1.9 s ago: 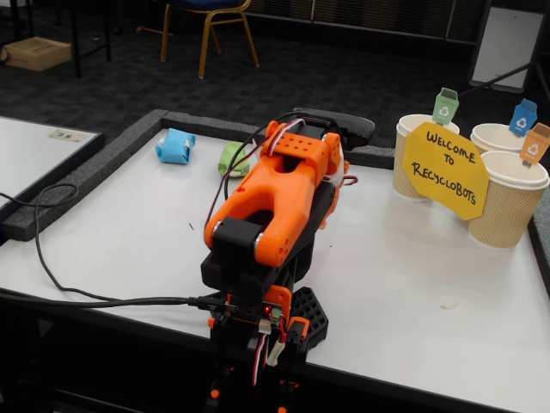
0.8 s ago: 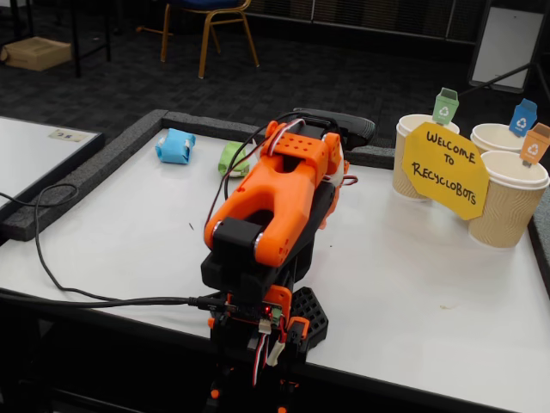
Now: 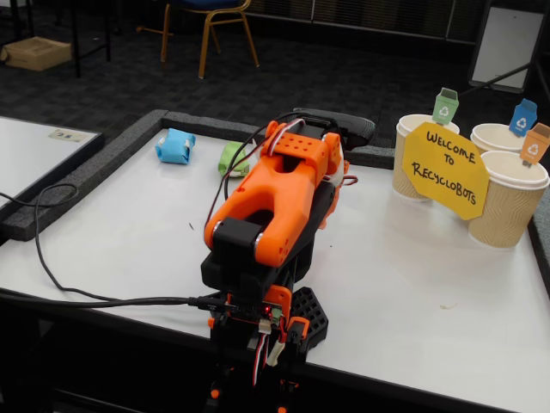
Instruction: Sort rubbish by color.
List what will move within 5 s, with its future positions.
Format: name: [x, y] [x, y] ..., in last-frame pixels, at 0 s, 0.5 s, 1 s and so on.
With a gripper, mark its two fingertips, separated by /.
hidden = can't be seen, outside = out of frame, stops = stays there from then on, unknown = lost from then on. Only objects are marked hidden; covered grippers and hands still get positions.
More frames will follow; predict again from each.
gripper: [323, 226]/[323, 226] [323, 226]/[323, 226] [323, 226]/[323, 226] [323, 226]/[323, 226] [323, 226]/[323, 226] [326, 219]/[326, 219] [318, 174]/[318, 174] [322, 125]/[322, 125] [312, 126]/[312, 125] [263, 134]/[263, 134] [233, 108]/[233, 108]

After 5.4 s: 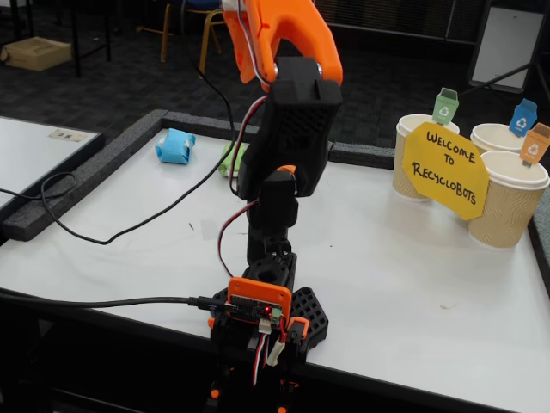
orange crumpled paper: [287, 164] [287, 164] [287, 164] [287, 164] [287, 164] [287, 164] [288, 164] [296, 165] [301, 152] hidden hidden
gripper: [246, 80]/[246, 80] [276, 116]/[276, 116] [283, 137]/[282, 136] [293, 146]/[284, 143] [292, 171]/[261, 165] [312, 159]/[280, 151] [310, 177]/[282, 170] [314, 182]/[309, 181] [314, 167]/[309, 165] [303, 139]/[299, 135] [303, 154]/[301, 148]

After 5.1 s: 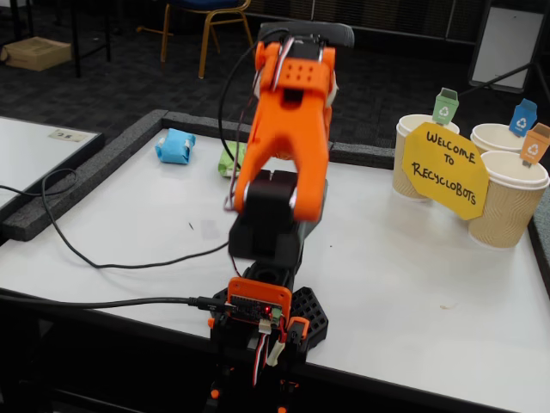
orange crumpled paper: hidden hidden [399, 122] [412, 109] [423, 126] [488, 113] [519, 133] [519, 154] [515, 162] hidden hidden
gripper: [307, 152]/[305, 146] [339, 153]/[339, 147] [401, 142]/[402, 135] [405, 124]/[406, 117] [411, 145]/[413, 139] [481, 124]/[484, 118] [512, 153]/[515, 148] [510, 158]/[520, 142] [502, 165]/[513, 150] [493, 99]/[493, 99] [344, 101]/[344, 101]

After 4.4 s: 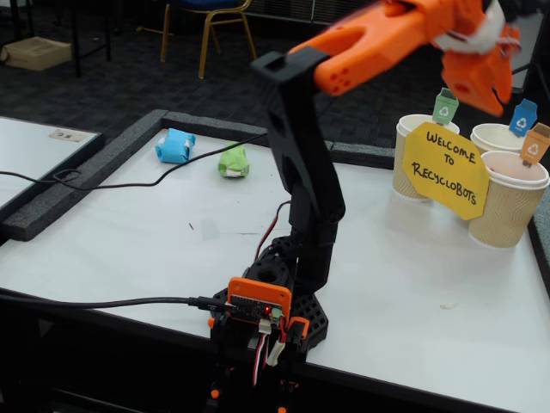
gripper: [502, 117]/[503, 117] [372, 97]/[372, 97] [279, 119]/[279, 119] [237, 116]/[237, 116] [228, 119]/[227, 117] [228, 135]/[226, 134] [245, 148]/[243, 148] [240, 139]/[225, 137] [257, 150]/[236, 147] [253, 161]/[243, 159] [251, 163]/[249, 162]

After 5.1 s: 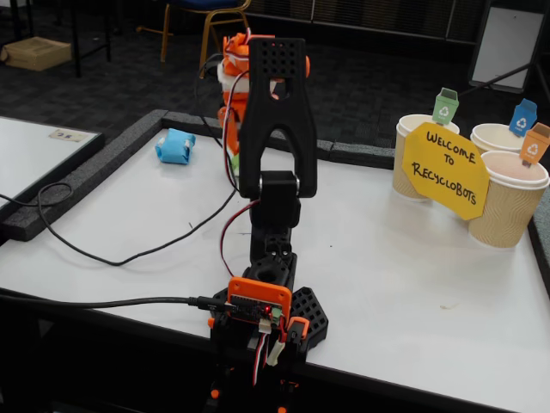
green crumpled paper: [245, 158] [260, 108] hidden [337, 96] [380, 116] [405, 119] [418, 71] [432, 71] [432, 84] hidden hidden
gripper: [253, 158]/[251, 157] [273, 94]/[271, 93] [301, 76]/[299, 74] [323, 110]/[323, 107] [370, 136]/[370, 133] [394, 135]/[395, 132] [403, 85]/[403, 83] [430, 76]/[431, 74] [431, 87]/[432, 84] [434, 85]/[437, 72] [383, 66]/[383, 65]

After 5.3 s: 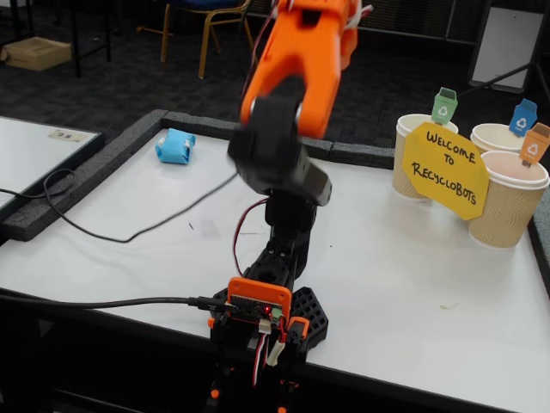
gripper: [343, 67]/[343, 66] [326, 108]/[326, 108] [319, 145]/[319, 145] [234, 128]/[234, 128] [213, 114]/[211, 110] [199, 137]/[193, 131] [193, 134]/[183, 130] [185, 126]/[176, 124] [185, 132]/[178, 130] [186, 141]/[171, 137] [187, 144]/[168, 140]

